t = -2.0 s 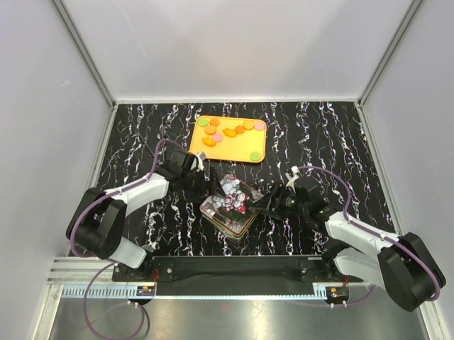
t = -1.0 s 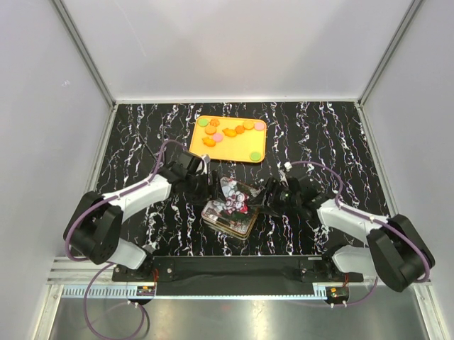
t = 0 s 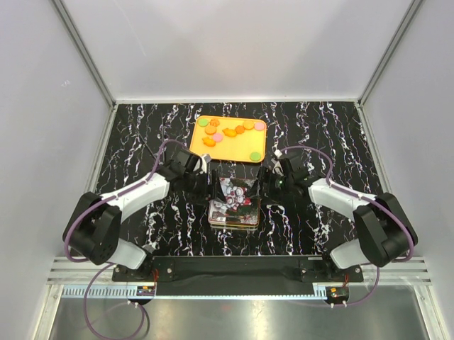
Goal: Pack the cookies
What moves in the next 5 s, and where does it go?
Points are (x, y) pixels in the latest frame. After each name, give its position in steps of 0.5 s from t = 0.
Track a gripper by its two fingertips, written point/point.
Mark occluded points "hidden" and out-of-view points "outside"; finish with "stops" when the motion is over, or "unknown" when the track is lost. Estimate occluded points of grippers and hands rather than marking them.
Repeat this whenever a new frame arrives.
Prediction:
robot's left gripper: (210, 204)/(226, 201) (210, 205)/(226, 203) (210, 206)/(225, 204) (211, 207)/(224, 205) (212, 208)/(224, 206) (212, 208)/(224, 206) (212, 209)/(224, 207) (207, 209)/(220, 209) (204, 210)/(219, 210) (207, 207)/(223, 207) (209, 211)/(226, 211)
robot's right gripper: (247, 197)/(261, 202) (248, 198)/(261, 204) (247, 199)/(260, 205) (247, 199)/(259, 205) (248, 199)/(260, 204) (249, 200)/(260, 205) (250, 201)/(259, 205) (248, 205)/(253, 209) (245, 204)/(252, 210) (247, 205)/(254, 211) (247, 206)/(256, 208)

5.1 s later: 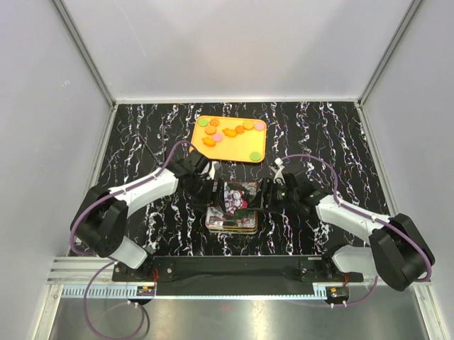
snowman-printed tin lid: (232, 205) (229, 208) (223, 206) (226, 204) (224, 204) (222, 203) stops
square gold cookie tin base: (232, 208) (229, 211) (223, 207) (226, 205) (224, 205) (222, 204) stops
robot's left gripper: (209, 212)/(226, 212) (206, 209)/(224, 210) (192, 178)/(213, 175) (191, 208)/(211, 199) (198, 205)/(216, 196) (197, 193)/(216, 186) (197, 196)/(216, 191) (196, 198)/(217, 193) (197, 191)/(217, 187) (192, 187)/(213, 183) (188, 200)/(208, 196)
robot's right gripper: (247, 207)/(256, 209) (243, 216)/(252, 216) (234, 213)/(248, 212) (244, 194)/(258, 196) (243, 194)/(251, 196) (237, 209)/(247, 210) (237, 212)/(246, 214) (237, 209)/(249, 212) (235, 203)/(246, 205) (237, 200)/(248, 201) (236, 197)/(246, 198)

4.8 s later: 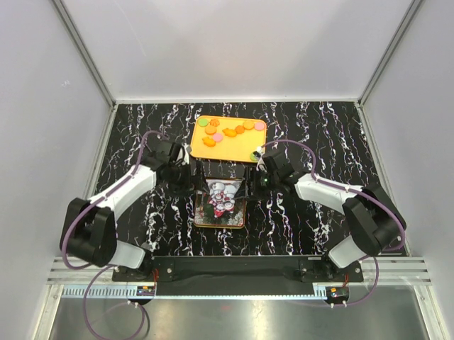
robot's left gripper: (188, 195)/(209, 191) (191, 201)/(209, 197) (193, 190)/(211, 187) (188, 208)/(206, 204) (196, 205)/(205, 203) (195, 201)/(202, 200) (194, 202)/(203, 200) (194, 198)/(203, 197) (193, 197)/(204, 195) (193, 194)/(204, 192) (190, 193)/(207, 191)

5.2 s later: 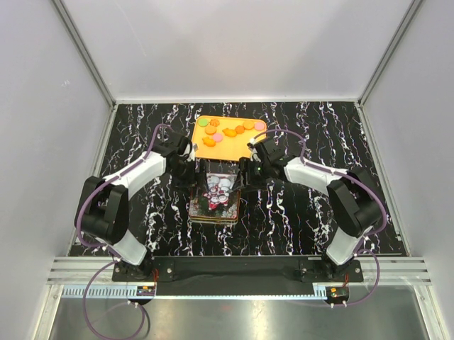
robot's left gripper: (189, 193)/(208, 191) (191, 192)/(210, 190) (192, 189)/(212, 187) (193, 189)/(212, 187) (193, 188)/(212, 186) (194, 188)/(213, 185) (194, 187)/(213, 185) (194, 187)/(213, 185) (196, 187)/(215, 184) (199, 185)/(218, 183) (200, 184)/(218, 182)
robot's right gripper: (234, 188)/(245, 190) (234, 173)/(248, 175) (233, 177)/(244, 179) (233, 183)/(244, 185) (229, 173)/(242, 175) (230, 173)/(240, 175) (229, 174)/(242, 174) (224, 170)/(235, 170) (232, 180)/(241, 181) (237, 201)/(247, 203) (236, 202)/(244, 204)

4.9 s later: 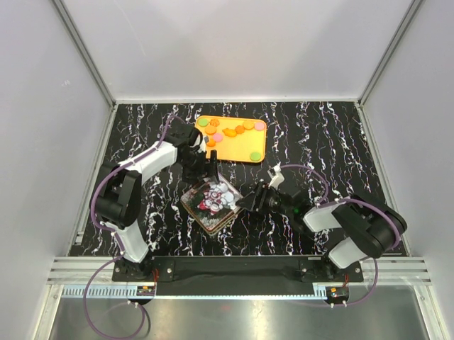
robot's left gripper: (200, 185)/(219, 182) (200, 180)/(219, 179) (205, 176)/(225, 177) (207, 181)/(228, 184) (189, 168)/(212, 168) (175, 200)/(197, 193) (177, 212)/(197, 200) (183, 211)/(204, 201) (183, 208)/(205, 200) (185, 209)/(205, 199) (193, 206)/(211, 197)
robot's right gripper: (237, 203)/(245, 205) (234, 201)/(242, 202) (230, 203)/(238, 204) (230, 210)/(242, 211) (228, 207)/(241, 207) (230, 206)/(244, 205) (226, 199)/(241, 197) (225, 198)/(233, 198) (226, 198)/(234, 198) (226, 198)/(233, 198) (229, 182)/(244, 182)

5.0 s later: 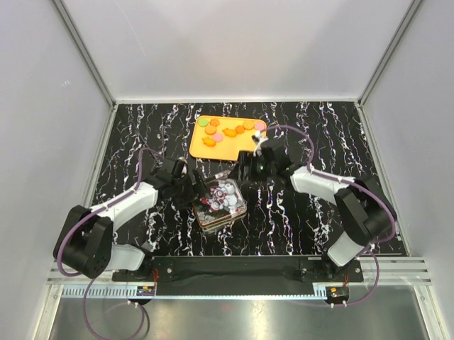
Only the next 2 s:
robot's left gripper: (193, 205)/(211, 197) (194, 201)/(213, 195) (194, 199)/(214, 194) (192, 193)/(214, 189) (172, 168)/(196, 165)
robot's right gripper: (229, 177)/(245, 178) (227, 174)/(240, 176) (234, 175)/(237, 176) (237, 188)/(244, 190) (259, 166)/(279, 169)

